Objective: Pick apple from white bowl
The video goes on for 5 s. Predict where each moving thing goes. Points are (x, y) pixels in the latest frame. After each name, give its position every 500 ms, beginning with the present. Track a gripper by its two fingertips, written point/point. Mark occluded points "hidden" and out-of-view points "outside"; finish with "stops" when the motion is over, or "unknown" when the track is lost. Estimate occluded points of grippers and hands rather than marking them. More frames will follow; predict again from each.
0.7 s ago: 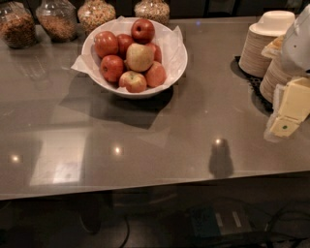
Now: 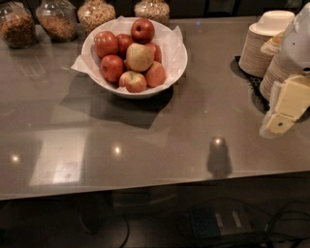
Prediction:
robot gripper with cream fingers: (267, 136)/(263, 128) (237, 118)/(234, 111) (208, 100)/(205, 94) (181, 84)/(180, 78) (164, 73)/(164, 68) (153, 70)/(153, 65) (146, 72)/(146, 66) (140, 75)/(141, 68) (134, 79)/(136, 70) (130, 81)/(135, 59) (129, 78)/(133, 56)

